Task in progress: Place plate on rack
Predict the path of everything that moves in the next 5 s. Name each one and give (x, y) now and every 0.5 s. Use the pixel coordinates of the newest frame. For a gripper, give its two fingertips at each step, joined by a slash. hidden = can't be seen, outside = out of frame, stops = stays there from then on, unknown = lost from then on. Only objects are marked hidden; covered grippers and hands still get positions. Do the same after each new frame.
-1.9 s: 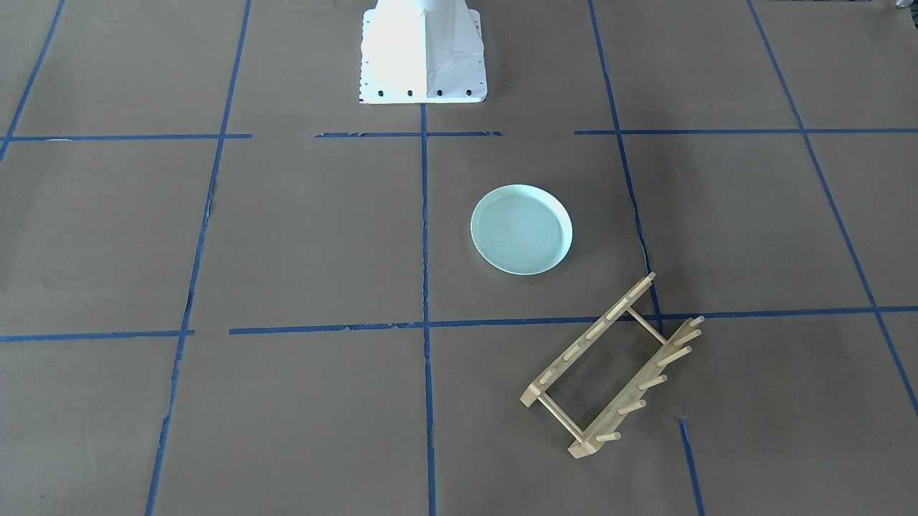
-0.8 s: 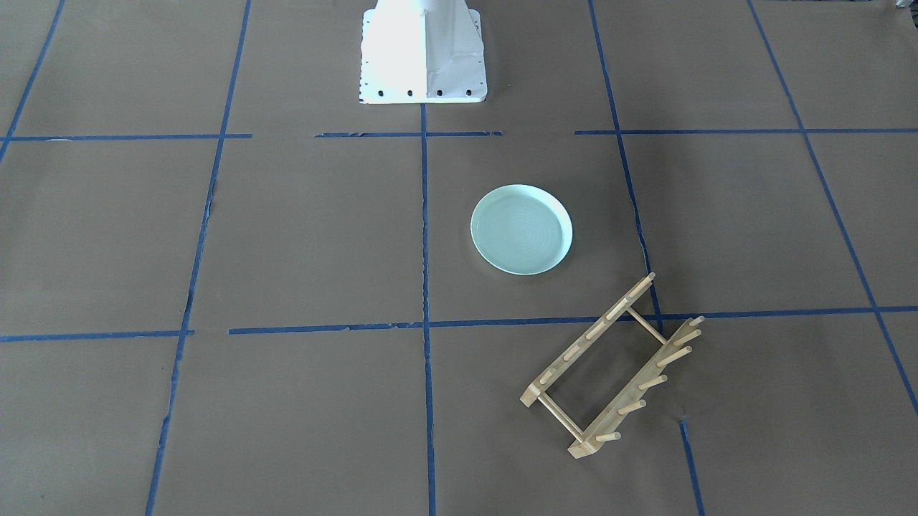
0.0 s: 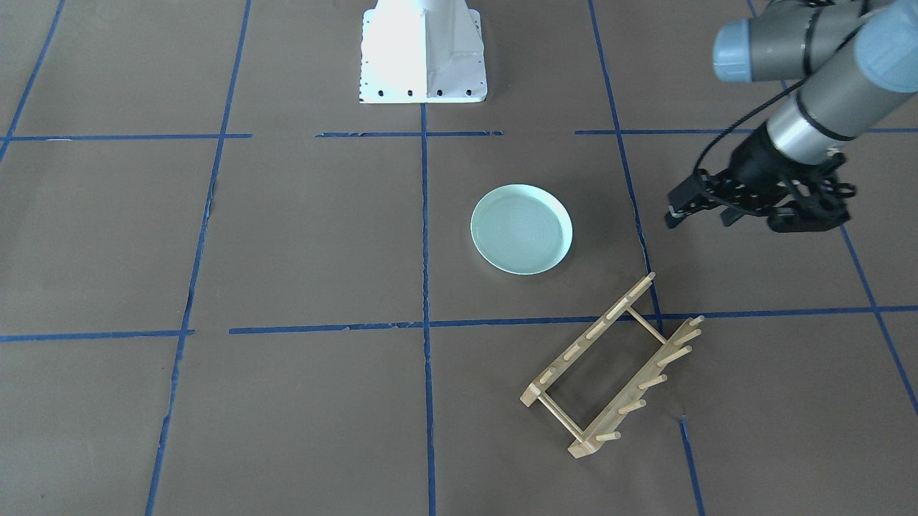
light green plate: (521, 229) (521, 229) (521, 229) (521, 229) (521, 229) (524, 224) (525, 233) (563, 267) (617, 311) (657, 348) (645, 359)
robot's left gripper: (726, 222)/(674, 223) (561, 239)/(511, 245) (510, 242)/(462, 248) (501, 233)/(460, 239) (492, 231)/(462, 235) (480, 230)/(473, 231) (474, 229)/(472, 230) (501, 242)/(500, 242) (609, 271)/(608, 270) (668, 331)/(669, 331) (664, 360)/(664, 360)

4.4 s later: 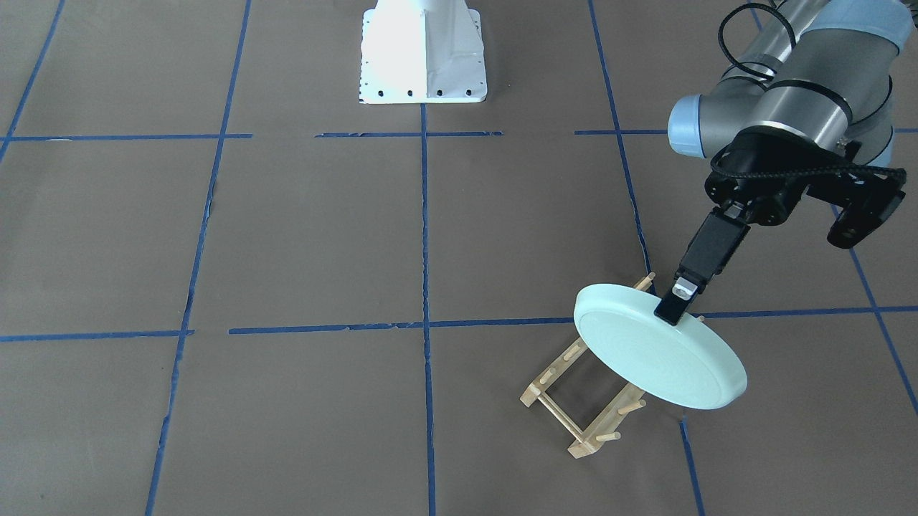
light green plate: (660, 345) (648, 357) (636, 368) (625, 377) (619, 379) (612, 382) (605, 386) (598, 391) stops
robot's left gripper: (662, 320)/(662, 319) (668, 358)/(668, 358) (640, 359)/(640, 358) (618, 358)/(618, 358) (606, 360)/(606, 360) (601, 364)/(601, 364) (600, 363)/(593, 361) (647, 351)/(628, 343) (803, 328)/(758, 329) outside outside

